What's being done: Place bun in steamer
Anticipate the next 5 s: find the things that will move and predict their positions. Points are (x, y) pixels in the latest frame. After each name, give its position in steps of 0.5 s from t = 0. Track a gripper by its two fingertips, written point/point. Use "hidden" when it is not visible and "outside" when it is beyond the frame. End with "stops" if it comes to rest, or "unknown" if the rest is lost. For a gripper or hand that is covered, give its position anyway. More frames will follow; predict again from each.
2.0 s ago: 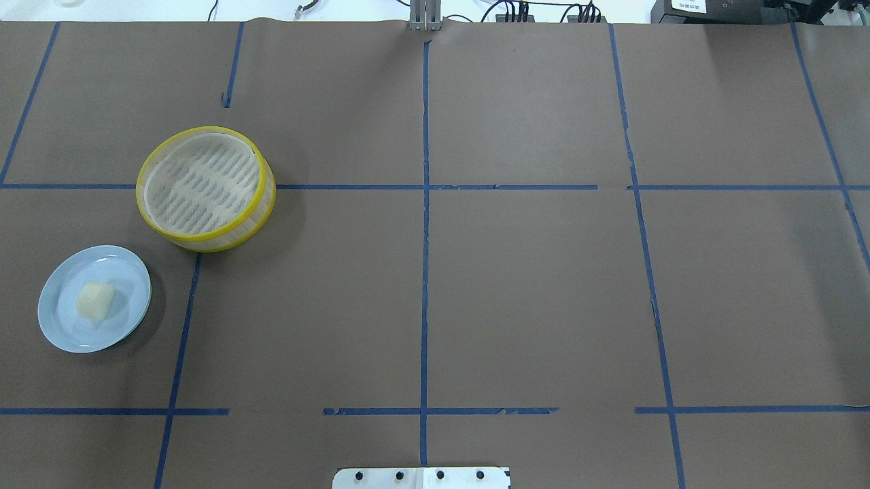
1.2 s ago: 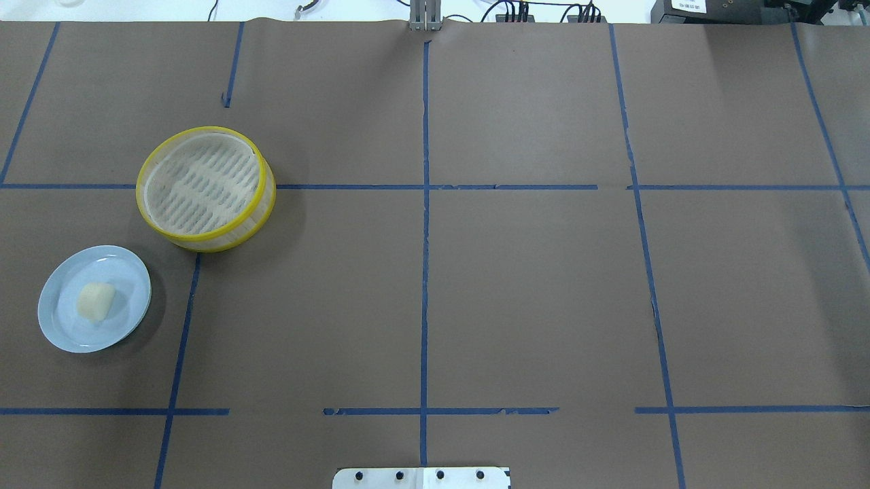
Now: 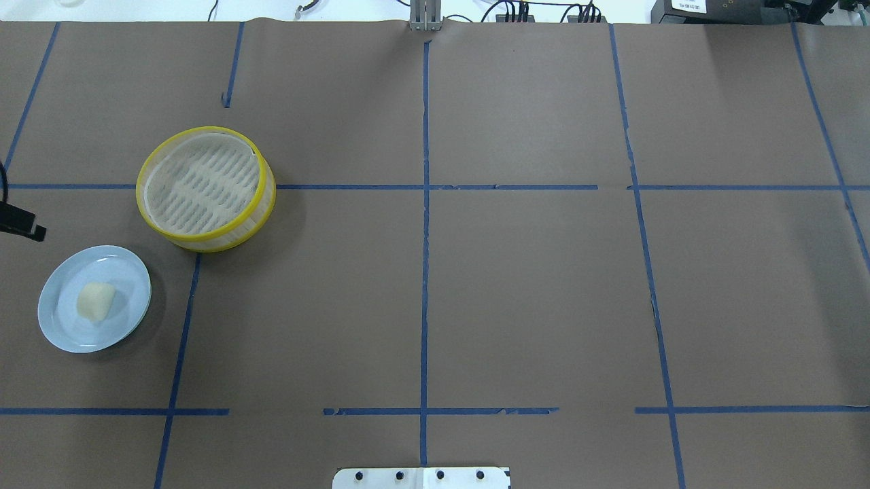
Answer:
white bun: (95, 300) (95, 300) (95, 300) (95, 300) (95, 303) (99, 302) (98, 288) (127, 205) (161, 172) (180, 175) (192, 184)
robot's left gripper: outside/(35, 232) (40, 268)/(91, 273) (62, 292)/(111, 297) (72, 296)/(117, 301) (82, 300)/(113, 303) (88, 299)/(112, 302) (89, 267)/(104, 269) (121, 196)/(138, 198) (173, 179)/(190, 179) (199, 200)/(216, 200) (201, 204)/(220, 204)

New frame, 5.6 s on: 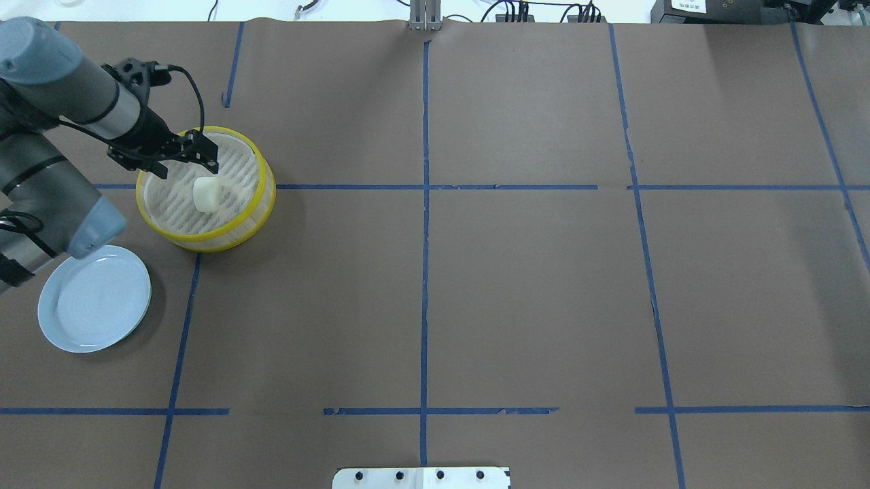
robot's left gripper: (160, 168)/(208, 166) (55, 138)/(107, 139) outside outside outside outside outside outside outside outside outside

